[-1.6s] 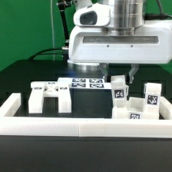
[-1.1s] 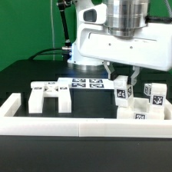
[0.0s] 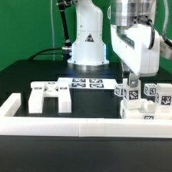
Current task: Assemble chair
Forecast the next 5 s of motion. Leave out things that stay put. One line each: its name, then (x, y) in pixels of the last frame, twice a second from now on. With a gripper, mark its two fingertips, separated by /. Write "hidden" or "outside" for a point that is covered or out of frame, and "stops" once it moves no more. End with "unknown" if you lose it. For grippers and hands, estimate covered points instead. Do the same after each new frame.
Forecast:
gripper: (128, 80)/(132, 85) (124, 77)/(140, 86) (119, 79)/(145, 86) (118, 80)/(149, 83) (115, 82)/(145, 80) (117, 83)/(141, 82) (122, 82)/(136, 83) (125, 81)/(137, 84) (129, 81)/(137, 85) (131, 81)/(137, 85) (126, 79)/(151, 86)

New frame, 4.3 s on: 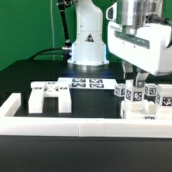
gripper: (131, 81)/(137, 85) (128, 79)/(146, 87) (123, 80)/(152, 85) (122, 81)/(154, 83) (119, 84)/(148, 83) (127, 83)/(140, 83) (127, 83)/(141, 84) (127, 82)/(140, 85) (129, 82)/(139, 86) (128, 81)/(143, 88) (123, 80)/(151, 87)

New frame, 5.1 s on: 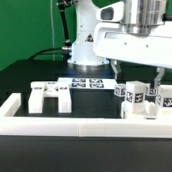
gripper: (122, 81)/(152, 86) (121, 83)/(153, 85) (120, 84)/(149, 84) (128, 84)/(141, 84) (128, 84)/(142, 85) (129, 83)/(142, 86) (132, 83)/(141, 87) (132, 83)/(142, 87) (124, 83)/(154, 89) (121, 85)/(153, 87) (121, 86)/(150, 86)

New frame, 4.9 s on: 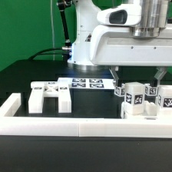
gripper: (121, 86)/(150, 86) (126, 86)/(143, 86) (128, 86)/(141, 86) (129, 85)/(143, 87) (131, 85)/(142, 89) (132, 85)/(142, 89) (124, 83)/(153, 89) (122, 85)/(154, 88) (121, 87)/(150, 87) (126, 87)/(145, 87) (129, 87)/(143, 88)

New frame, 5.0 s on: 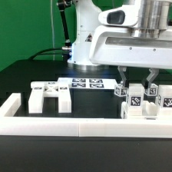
gripper: (129, 87)/(143, 88) (129, 86)/(142, 89) (131, 86)/(141, 90) (126, 83)/(148, 91) (121, 85)/(151, 91) (119, 88)/(151, 90) (119, 89)/(147, 89) (126, 89)/(139, 89) (126, 88)/(140, 90) (128, 88)/(142, 90) (124, 87)/(147, 91)

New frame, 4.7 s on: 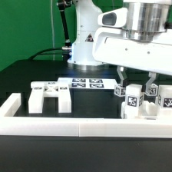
white chair leg: (134, 101) (134, 100) (134, 99) (134, 99) (134, 99) (133, 100) (133, 100) (132, 100) (128, 99) (125, 99) (125, 99)
white chair seat: (148, 114) (148, 114) (147, 113) (147, 113) (147, 113) (147, 113) (146, 114) (146, 114) (143, 114) (140, 114) (140, 114)
white chair leg: (167, 101) (166, 100) (165, 100) (165, 100) (165, 100) (165, 100) (164, 100) (164, 102) (161, 103) (159, 102) (158, 102)
gripper: (129, 87)/(142, 90) (123, 86)/(153, 92) (119, 87)/(150, 90) (118, 89)/(144, 88) (122, 91)/(142, 87) (127, 91)/(139, 88) (128, 90)/(138, 89) (126, 89)/(139, 90) (123, 89)/(137, 91) (118, 85)/(133, 89) (115, 74)/(144, 80)

